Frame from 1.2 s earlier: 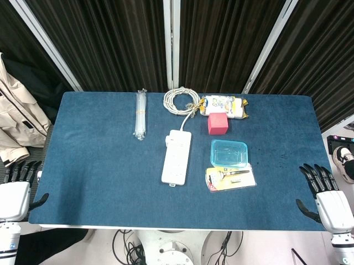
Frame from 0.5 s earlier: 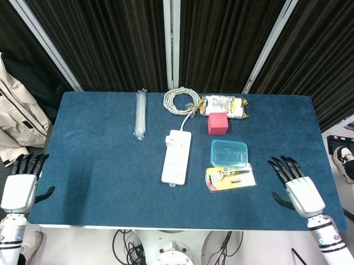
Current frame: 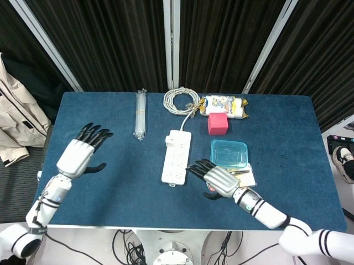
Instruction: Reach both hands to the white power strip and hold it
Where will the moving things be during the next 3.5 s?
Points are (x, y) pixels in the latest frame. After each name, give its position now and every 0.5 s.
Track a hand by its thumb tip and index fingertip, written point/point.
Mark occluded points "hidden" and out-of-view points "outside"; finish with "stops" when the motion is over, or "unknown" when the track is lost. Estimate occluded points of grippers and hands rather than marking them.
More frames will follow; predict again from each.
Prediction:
white charger plug: (171, 141) (171, 141) (171, 141) (171, 141) hidden hidden (169, 139) (166, 135)
left robot hand: (106, 164)/(113, 134) (148, 153)/(163, 129) (164, 155)/(180, 135) (170, 152)/(183, 137) (173, 149)/(180, 141) (174, 147)/(179, 142) (173, 145)/(177, 140) (171, 140)/(174, 135)
right robot hand: (204, 193)/(186, 168) (188, 192)/(173, 174) (185, 189)/(170, 172) (184, 186)/(170, 169) (184, 184)/(169, 166) stops

